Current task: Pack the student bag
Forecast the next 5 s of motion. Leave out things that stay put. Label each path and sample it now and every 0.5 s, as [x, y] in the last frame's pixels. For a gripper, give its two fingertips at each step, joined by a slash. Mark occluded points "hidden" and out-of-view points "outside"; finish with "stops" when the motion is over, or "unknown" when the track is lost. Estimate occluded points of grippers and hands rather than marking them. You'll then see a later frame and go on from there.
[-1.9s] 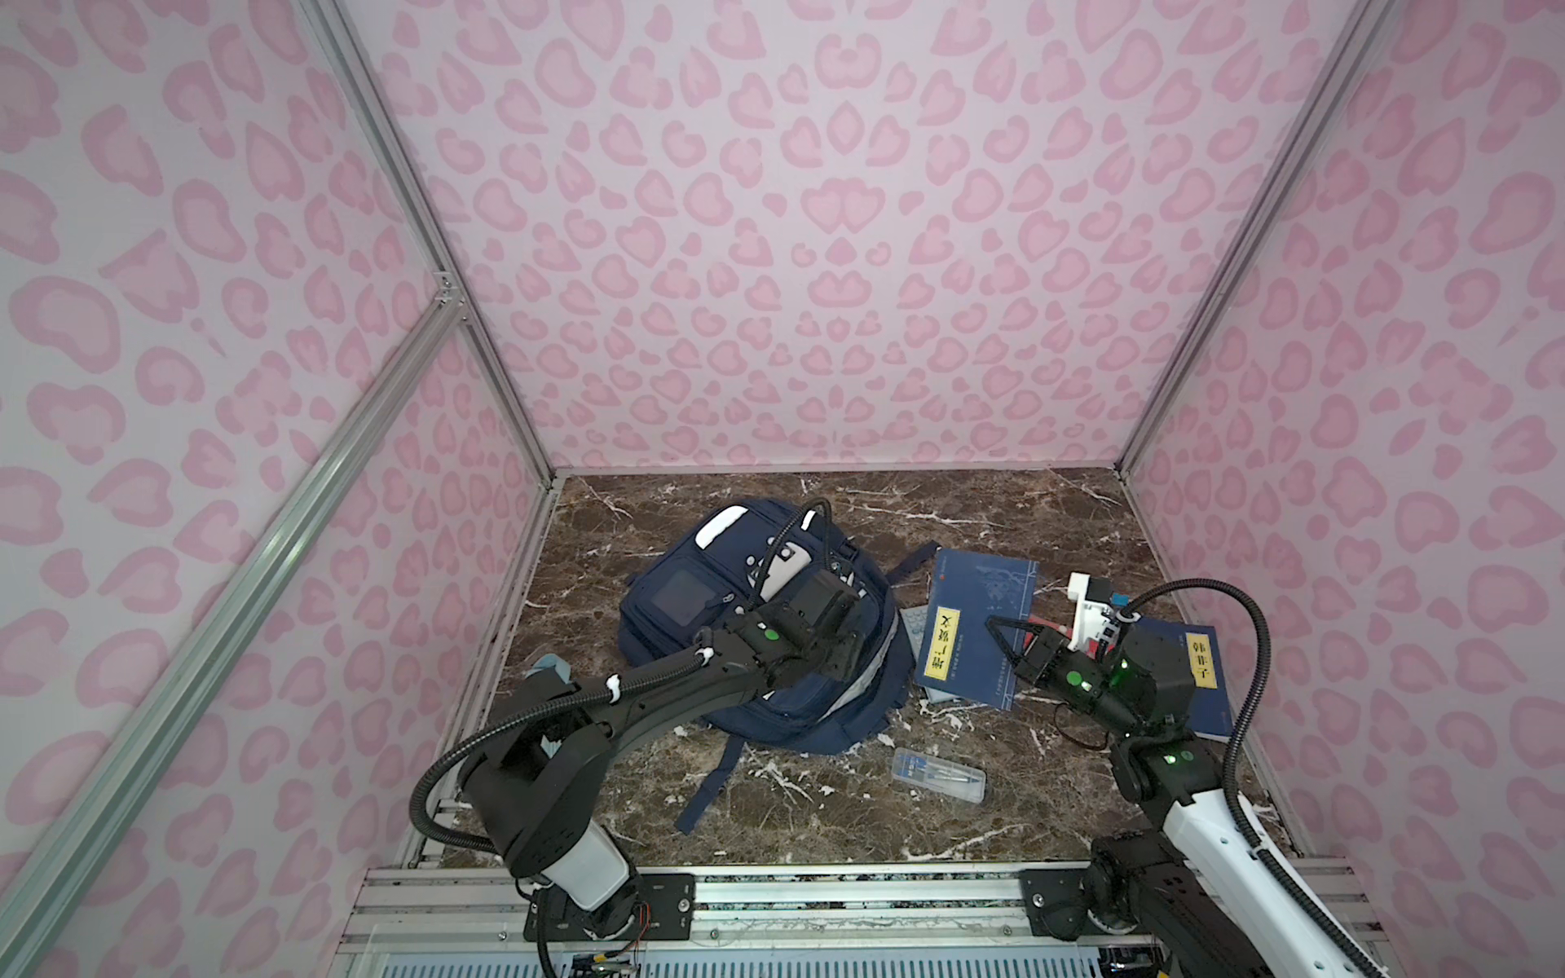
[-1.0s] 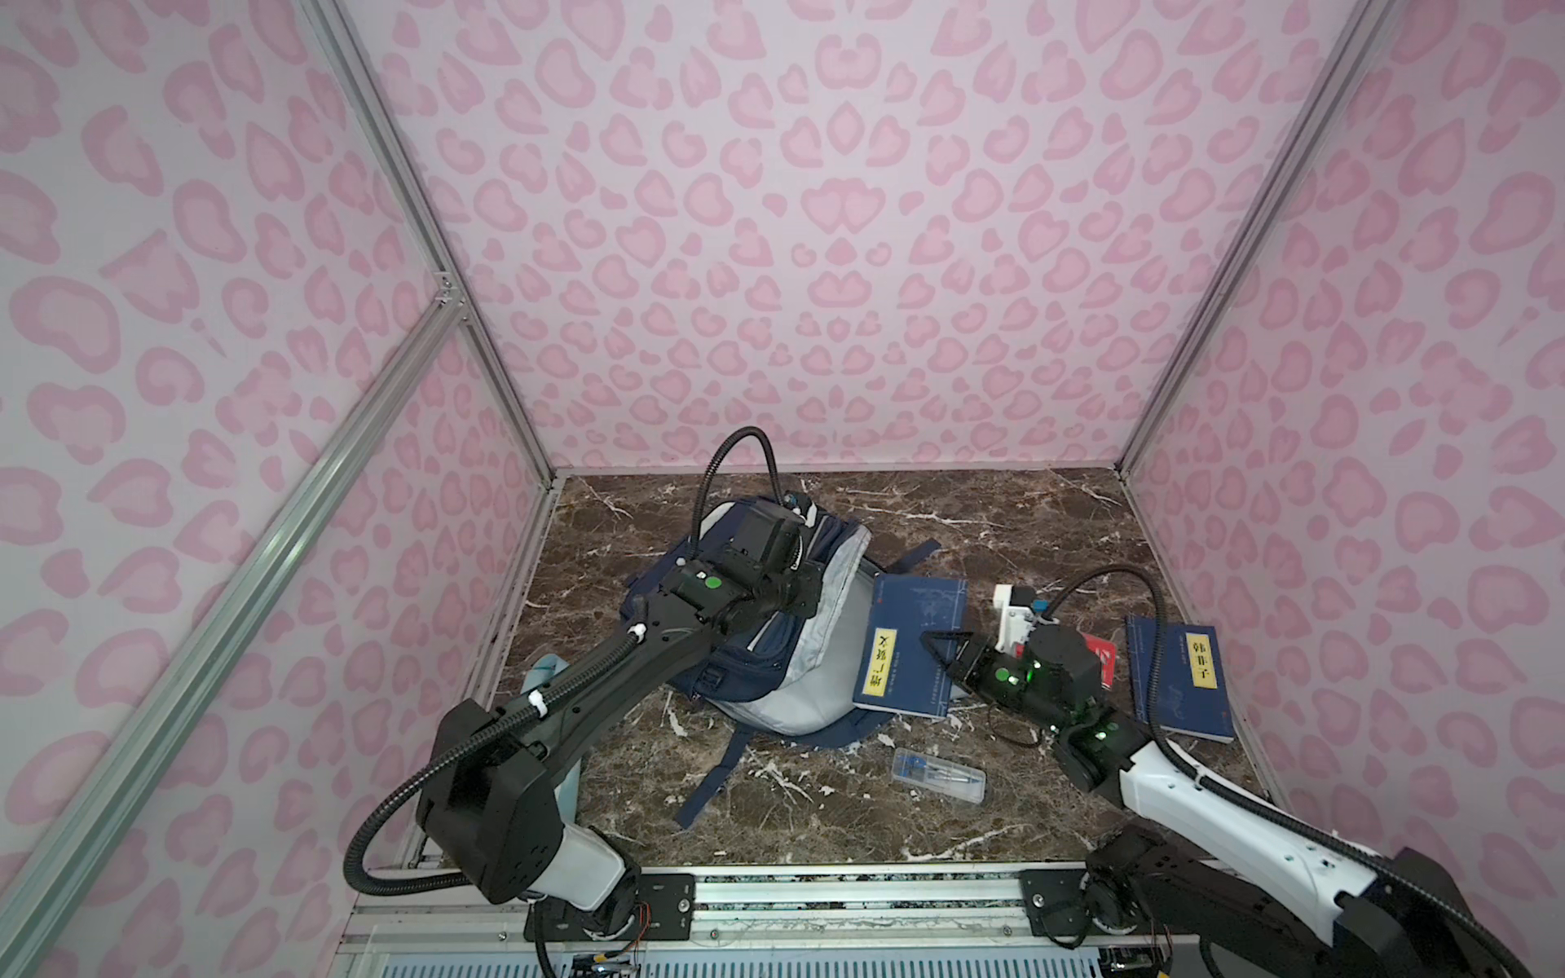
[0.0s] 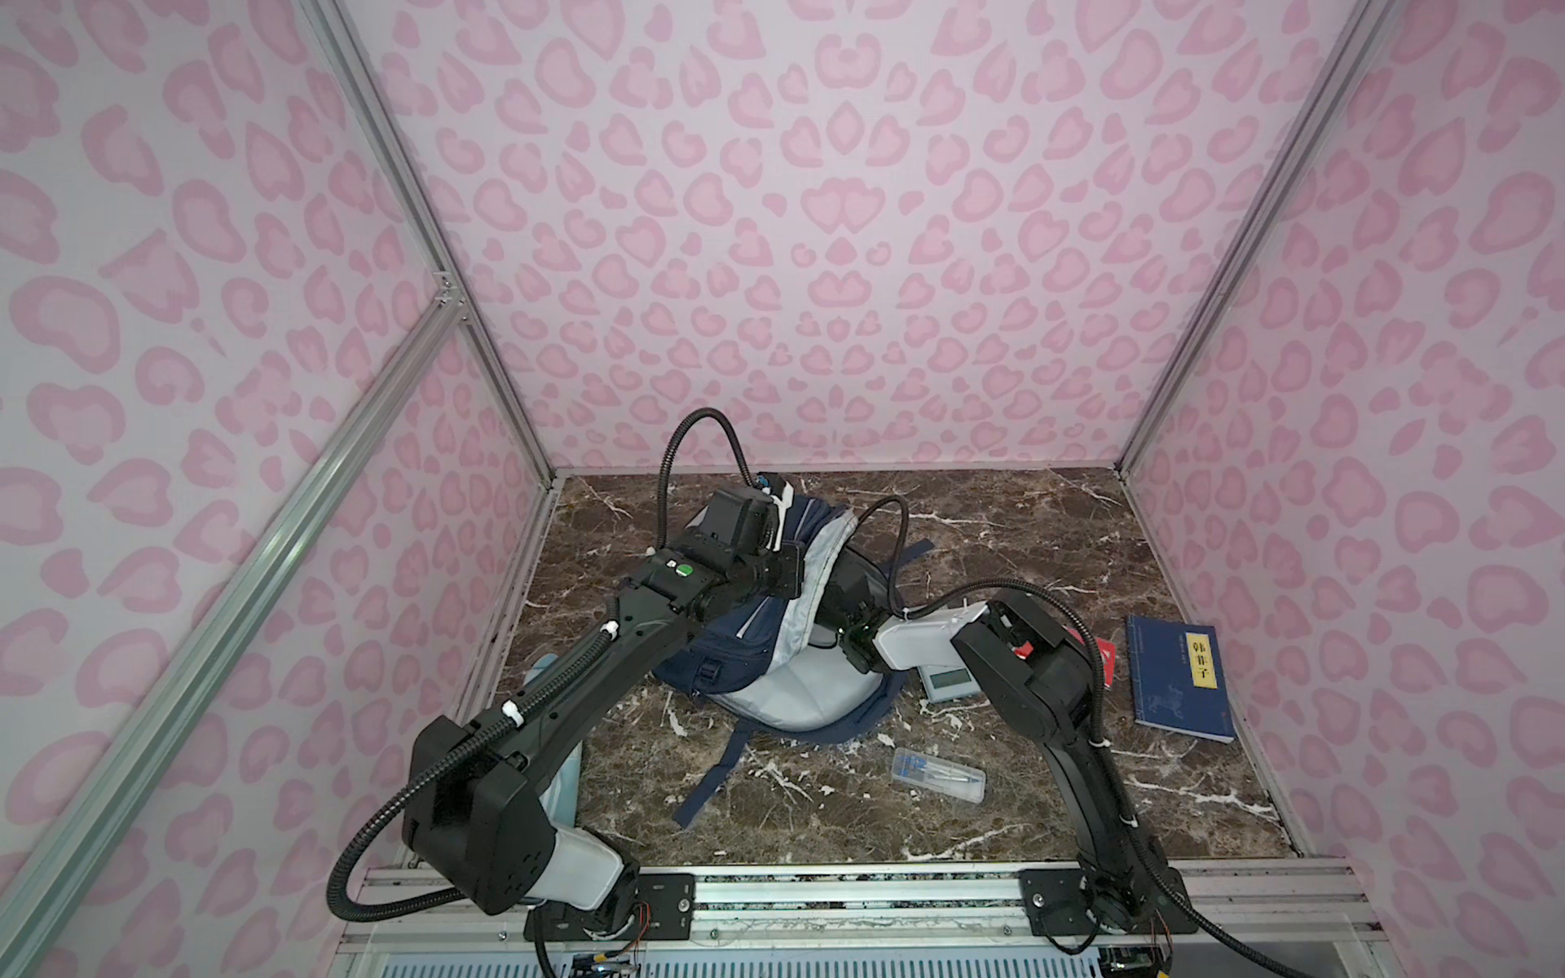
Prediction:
flat red box: [1064, 648] [1064, 648] [1064, 648] [1064, 648] [1064, 648] [1064, 648] [1064, 648] [1064, 648] [1062, 648] [1040, 646] [1032, 645]
robot's left gripper: [800, 559]/[802, 560] [801, 567]/[803, 567] [799, 571]/[801, 571] [798, 585]/[806, 585] [776, 602]/[833, 600] [854, 625]/[912, 637] [886, 650]/[941, 666] stops
robot's right gripper: [739, 568]/[747, 580] [767, 605]/[778, 616] [749, 607]/[753, 610] [806, 648]/[822, 658] [874, 641]/[912, 650] [1039, 586]/[1097, 613] [1117, 598]/[1165, 626] [1148, 616]/[1189, 648] [1137, 649]/[1169, 674] [1082, 654]/[1116, 678] [1109, 615]/[1159, 652]

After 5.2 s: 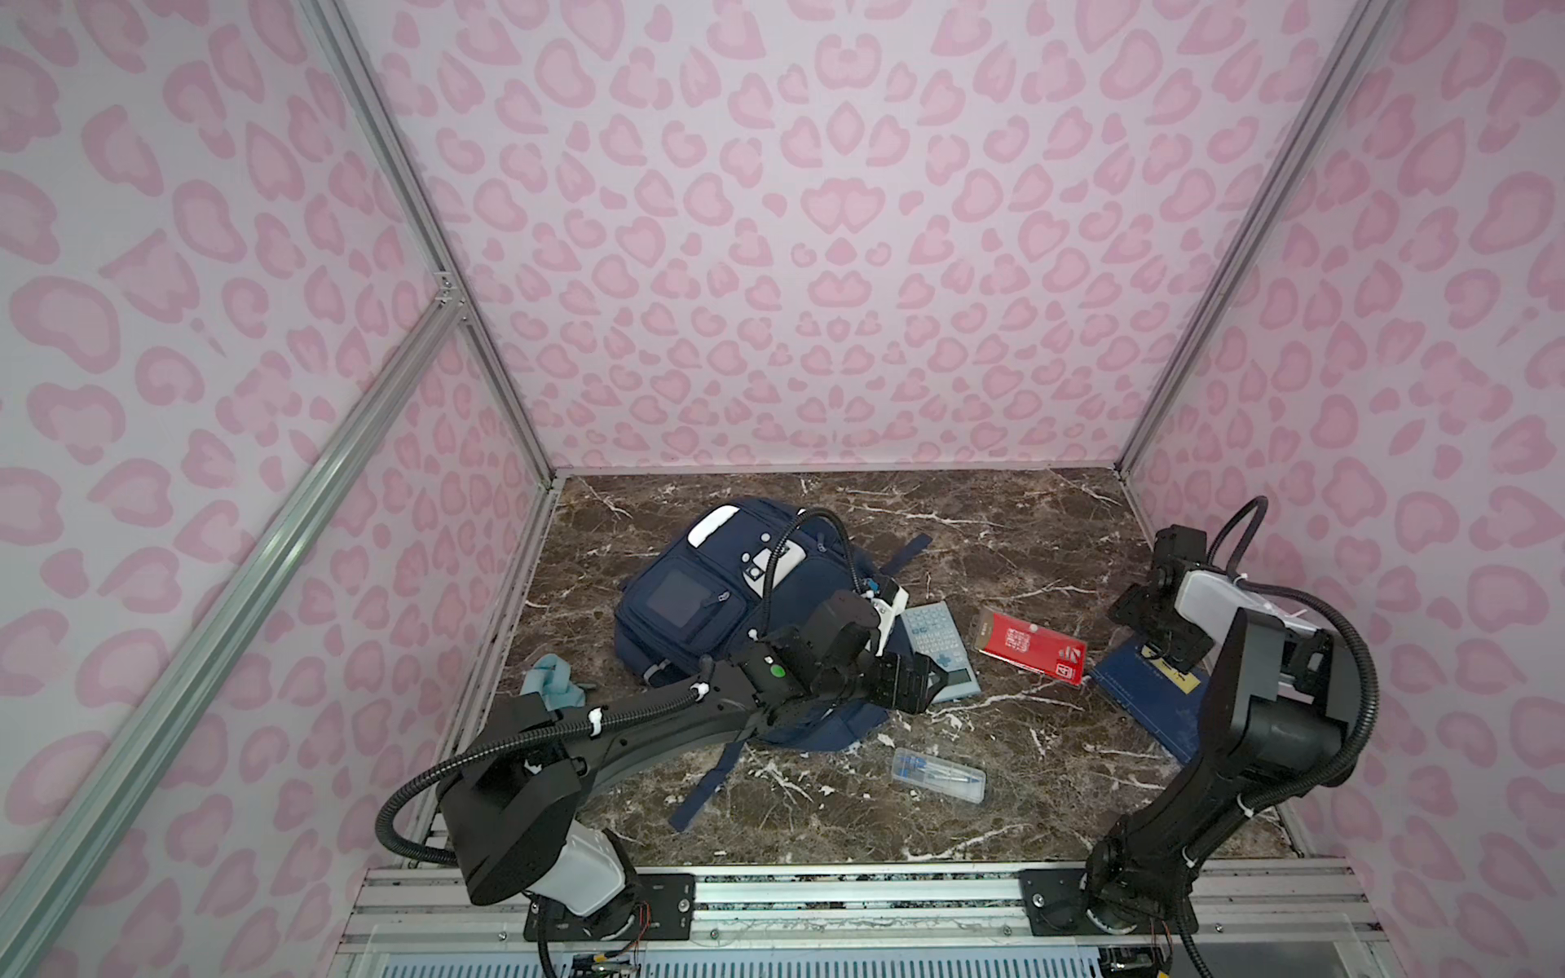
blue book with yellow label: [1166, 702] [1169, 704] [1172, 706] [1175, 708] [1176, 708] [1176, 706] [1175, 702] [1161, 677] [1141, 643] stops
robot's left gripper: [892, 662]/[946, 679] [898, 659]/[952, 674] [897, 663]/[952, 678] [893, 666]/[947, 681] [897, 658]/[952, 674] [900, 658]/[954, 675] [903, 658]/[956, 676] [903, 660]/[955, 677] [898, 653]/[950, 668] [930, 615]/[983, 627] [930, 621]/[984, 633]
robot's right gripper: [1127, 621]/[1174, 657] [1152, 635]/[1192, 674] [1127, 640]/[1150, 672] [1043, 637]/[1069, 668] [1147, 648]/[1188, 705] [1190, 698]/[1227, 759] [1184, 711]/[1218, 773] [1164, 690]/[1181, 724] [1083, 680]/[1108, 709] [1128, 624]/[1150, 641] [1150, 622]/[1206, 657]

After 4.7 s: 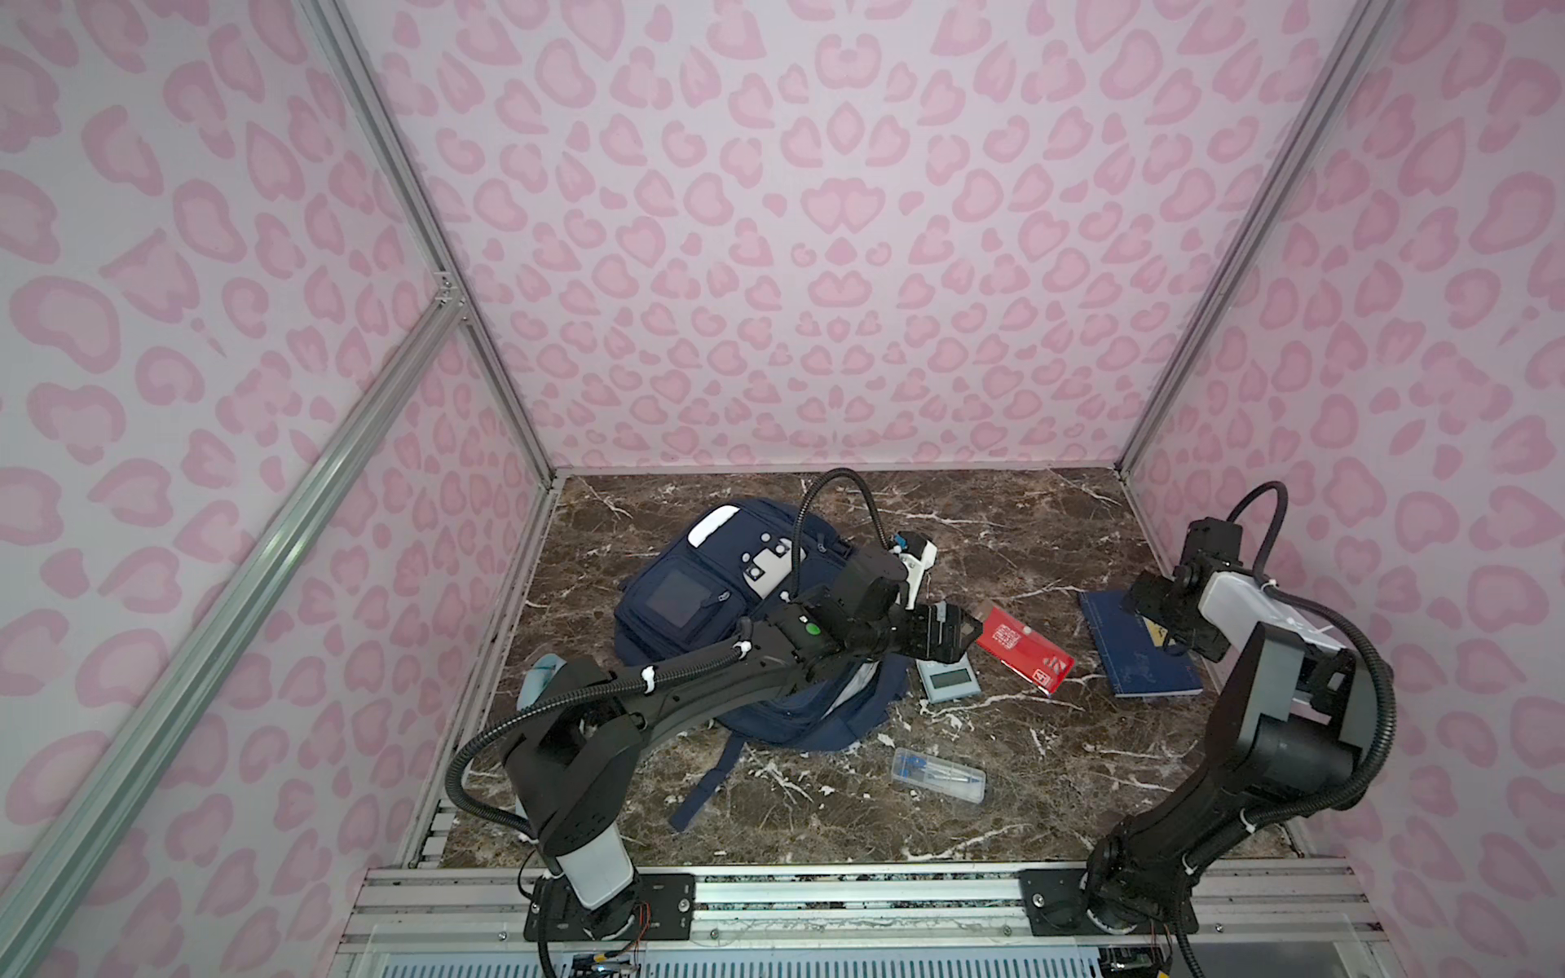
blue book with yellow label: [1139, 641] [1139, 641] [1092, 644] [1064, 645] [1065, 645] [1066, 645] [1066, 645] [1071, 638] [1042, 650] [1021, 606] [930, 595]
flat red box: [1022, 648] [1022, 648] [1002, 649] [991, 649] stops
robot's left gripper: [928, 618]/[982, 630] [932, 621]/[986, 632] [942, 607]/[997, 617] [1001, 629]/[1040, 638] [1020, 640]/[1060, 642] [1024, 638]/[1061, 638] [1025, 635]/[1073, 634] [1036, 628]/[1072, 624] [1039, 642]/[1065, 638] [1046, 594]/[1049, 594] [905, 583]/[908, 583]
robot's right gripper: [1139, 607]/[1198, 642] [1136, 617]/[1185, 648] [1084, 616]/[1128, 633] [1072, 633]/[1117, 655] [1073, 627]/[1111, 648] [1083, 616]/[1101, 627] [1085, 617]/[1094, 623] [1093, 616]/[1094, 617] [1077, 625]/[1077, 625] [1061, 581]/[1095, 612] [967, 573]/[985, 581]

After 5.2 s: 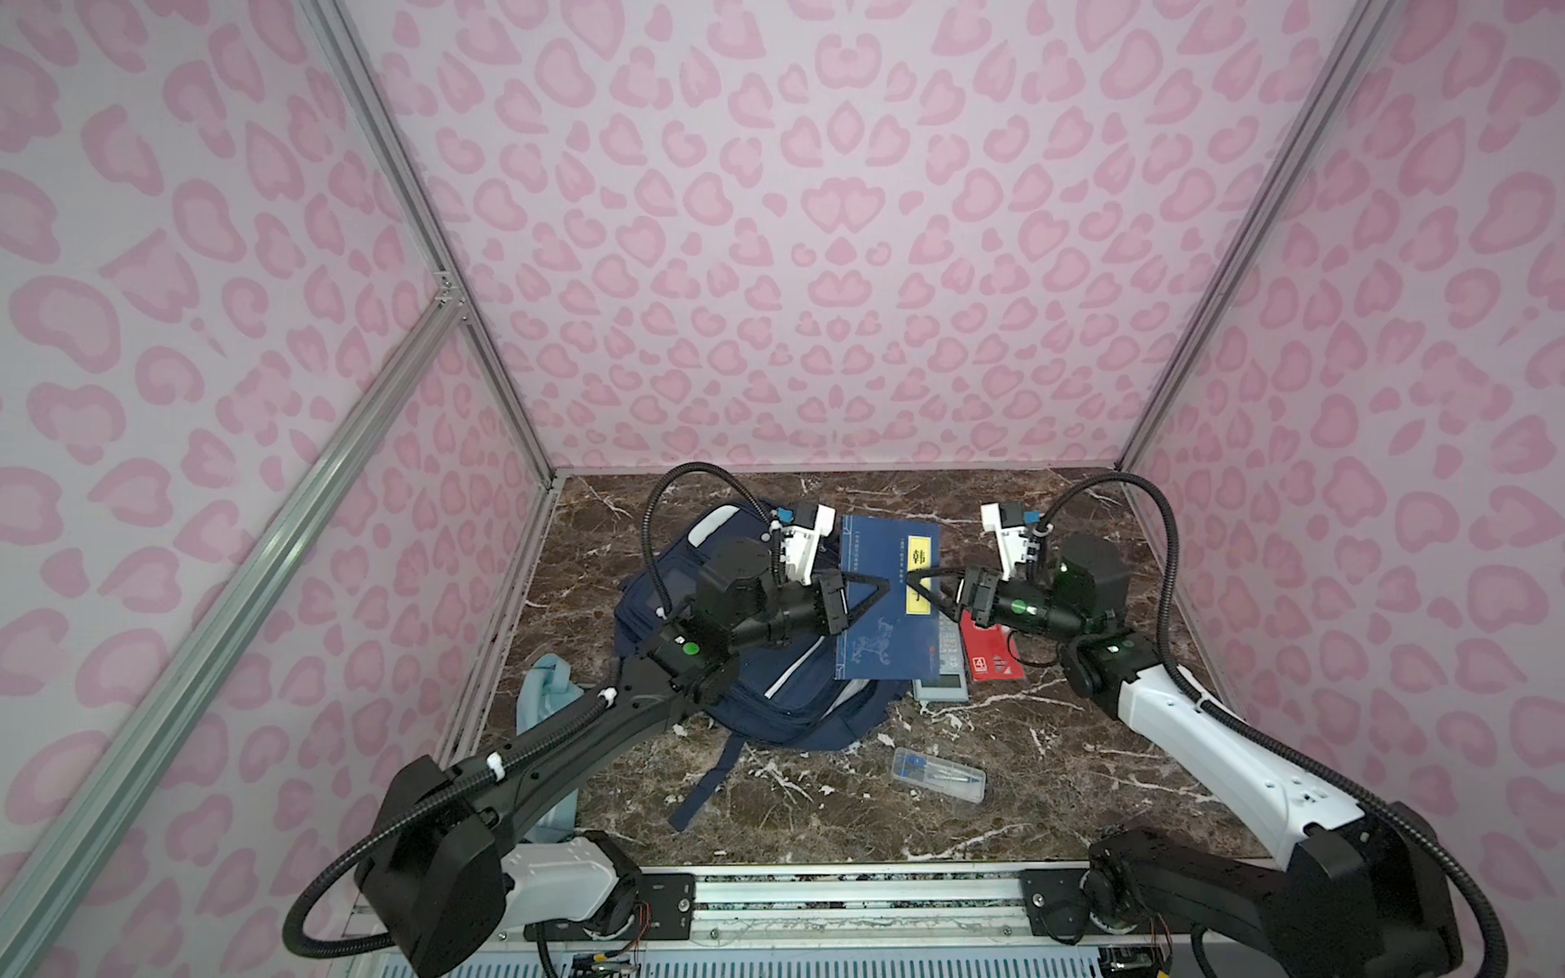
blue book with yellow label: [888, 597] [861, 601] [904, 595] [941, 619] [945, 640] hidden hidden hidden hidden hidden hidden
robot's left gripper: [883, 585]/[886, 585] [856, 592]/[858, 593] [793, 577]/[834, 580] [792, 641]/[836, 661] [826, 644]/[827, 645] [801, 582]/[802, 582] [786, 562]/[787, 562] [787, 566]/[788, 566] [781, 586]/[804, 584] [697, 647]/[734, 628] [662, 698]/[694, 672]
robot's right gripper: [910, 578]/[928, 577] [866, 573]/[867, 572] [913, 564]/[915, 565] [966, 591]/[968, 592] [959, 606]/[962, 608] [913, 621]/[914, 623] [808, 588]/[810, 590] [818, 595]/[836, 617] [884, 629]/[929, 640] [883, 695]/[935, 688] [786, 755]/[836, 731]

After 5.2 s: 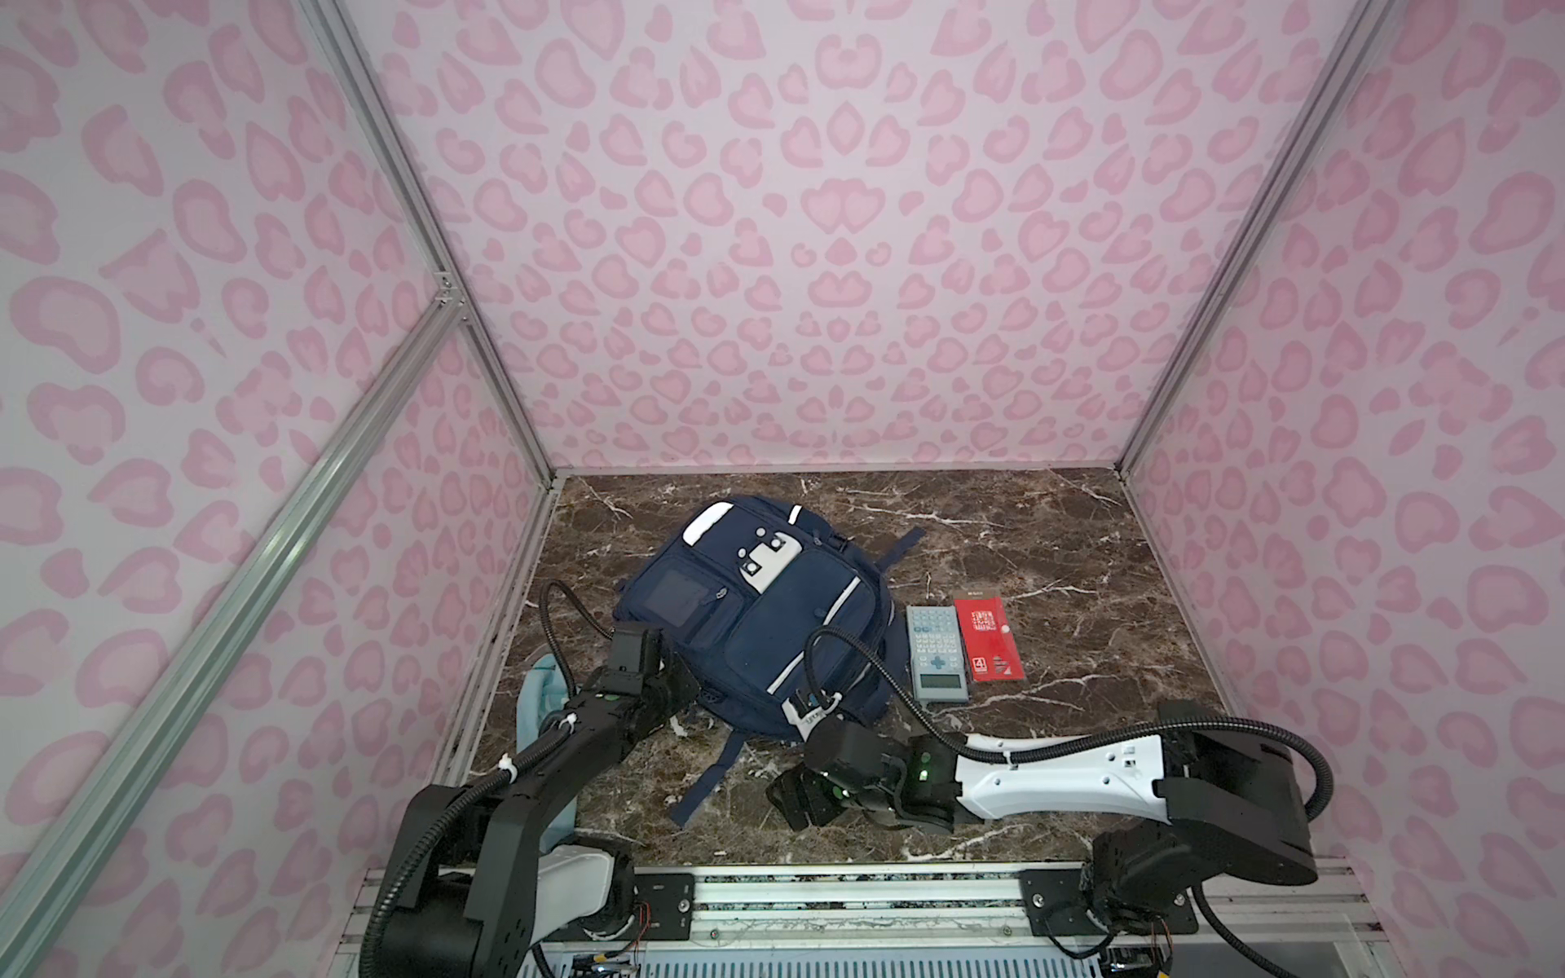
robot's left gripper: [687, 681]/[694, 675] [707, 667]/[709, 666] [716, 662]/[718, 661] [721, 660]/[723, 659] [708, 660]/[709, 659] [695, 642]/[696, 641] [648, 623]/[693, 588] [724, 711]/[745, 676] [730, 692]/[731, 690] [722, 680]/[723, 679] [686, 652]/[691, 647]
robot's right gripper: [769, 792]/[815, 763] [727, 757]/[760, 731] [709, 712]/[739, 689] [732, 684]/[733, 683] [770, 719]/[770, 719] [852, 715]/[852, 715] [762, 699]/[762, 699] [744, 711]/[745, 711] [756, 720]/[757, 719] [852, 670]/[852, 669] [846, 680]/[846, 680]

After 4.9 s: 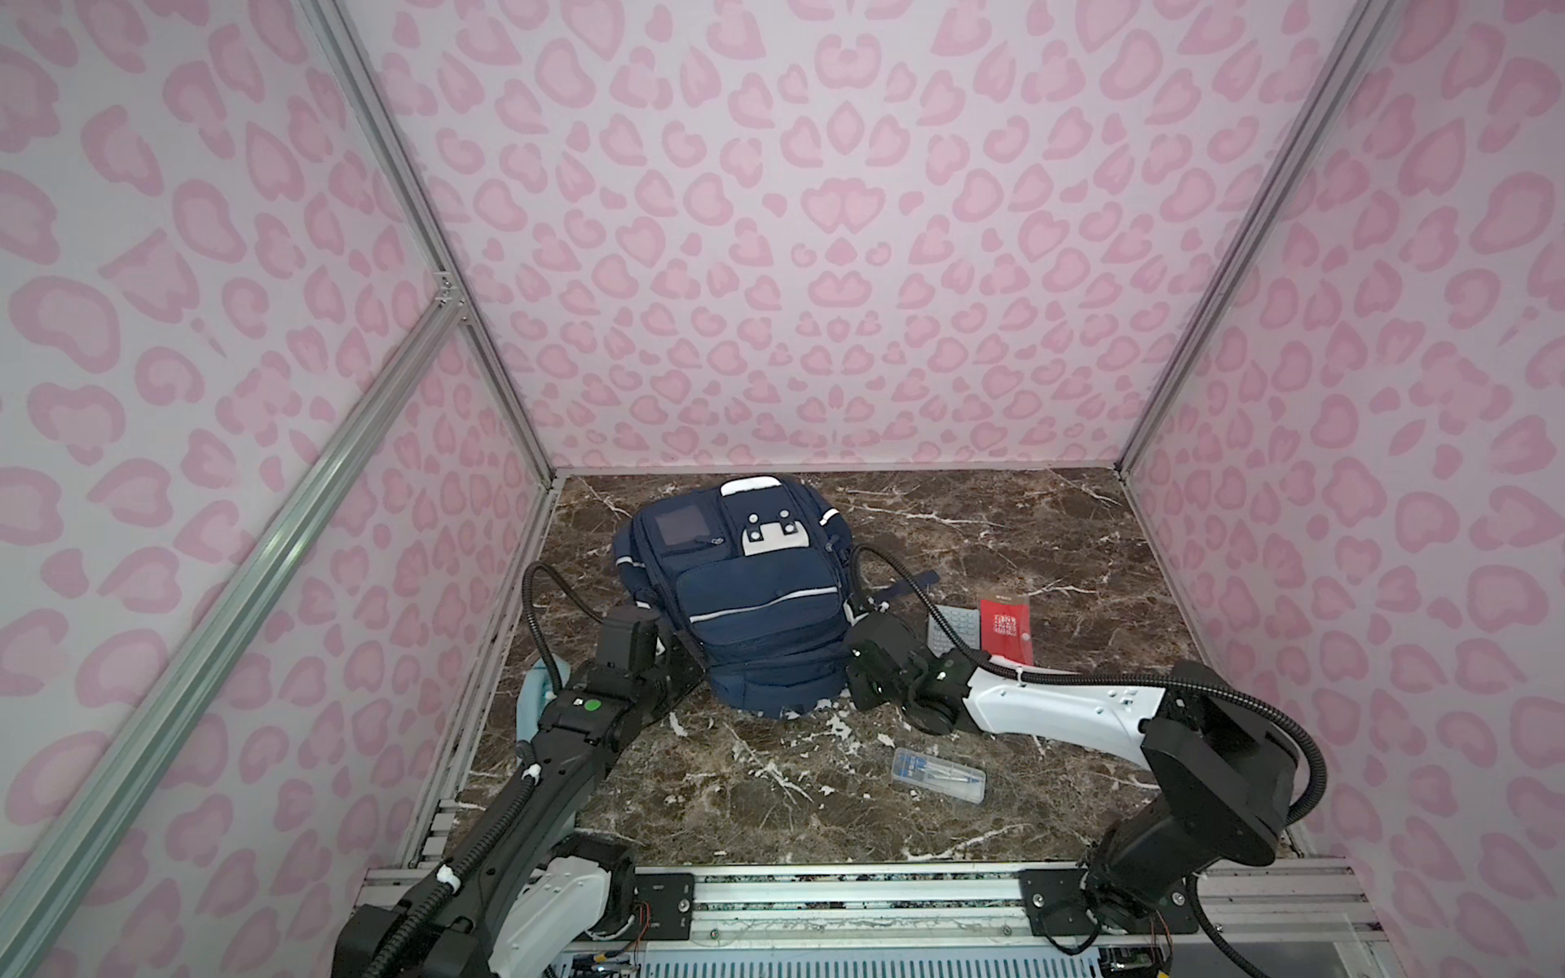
navy backpack: [743, 592] [745, 608] [745, 611] [747, 611] [749, 610] [750, 609] [752, 600] [761, 588] [773, 579] [773, 579] [784, 601]
robot's left gripper: [702, 655]/[703, 653] [643, 663]/[678, 631] [725, 703]/[737, 680] [730, 676]/[731, 675] [718, 668]/[719, 667] [712, 677]/[713, 676] [703, 689]/[704, 688] [666, 607]/[674, 603] [630, 595]/[687, 570] [729, 646]/[747, 638] [681, 659]/[696, 652]
robot's right gripper: [860, 664]/[860, 663] [757, 710]/[758, 710] [748, 721]/[748, 721] [823, 673]/[823, 673] [864, 625]/[865, 625] [843, 569]/[895, 563] [827, 566]/[865, 565] [848, 651]/[889, 640] [845, 650]/[891, 616] [833, 553]/[862, 541] [840, 611]/[868, 598]

